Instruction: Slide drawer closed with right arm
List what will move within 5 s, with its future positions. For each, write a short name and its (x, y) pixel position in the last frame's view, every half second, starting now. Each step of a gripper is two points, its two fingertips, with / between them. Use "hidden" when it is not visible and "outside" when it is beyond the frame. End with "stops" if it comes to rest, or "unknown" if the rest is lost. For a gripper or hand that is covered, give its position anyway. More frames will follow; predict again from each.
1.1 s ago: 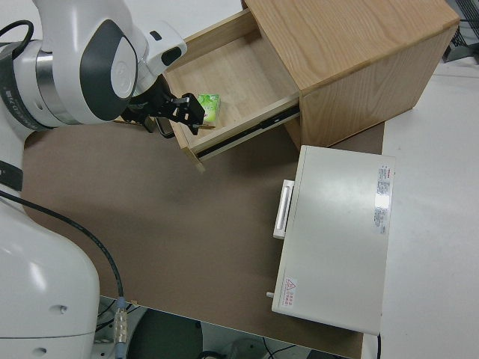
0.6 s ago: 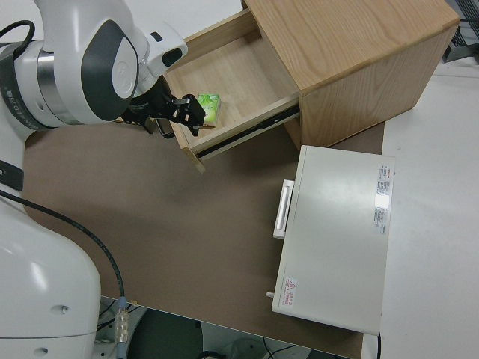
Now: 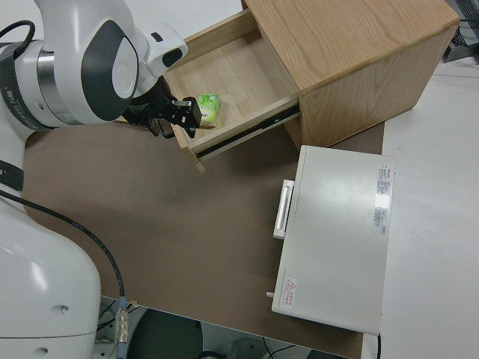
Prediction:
wooden drawer with black handle: (223, 88) (223, 88) (223, 88) (223, 88) (223, 88) (223, 88) (223, 88) (223, 88) (225, 87) (237, 82) (264, 69)
small green tissue pack: (207, 110) (207, 110) (207, 110) (207, 110) (207, 110) (207, 110) (207, 110) (207, 110) (209, 109) (220, 104) (247, 91)
black robot gripper: (192, 137)/(156, 135) (180, 139)/(159, 137) (168, 140)/(162, 140) (139, 145)/(135, 146) (116, 150)/(112, 152) (119, 152)/(115, 154) (122, 155)/(118, 156) (136, 148)/(132, 150) (155, 136)/(151, 138) (167, 126)/(164, 128) (196, 113)/(192, 116)

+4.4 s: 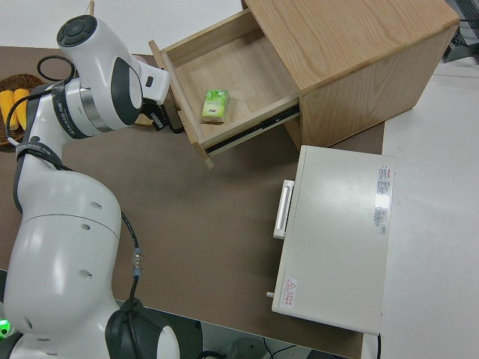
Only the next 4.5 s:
wooden drawer with black handle: (231, 85) (259, 71) (286, 58) (310, 47) (317, 44) (324, 40) stops
small green tissue pack: (215, 106) (242, 93) (268, 80) (290, 70) hidden hidden hidden hidden hidden hidden
black robot gripper: (162, 129)/(158, 131) (190, 116)/(187, 118) (219, 103)/(215, 105) (242, 92)/(238, 94) (244, 88)/(241, 90) (247, 83)/(243, 85) (221, 91)/(218, 93) (196, 105)/(189, 105) (201, 127)/(170, 125) (204, 141)/(158, 138)

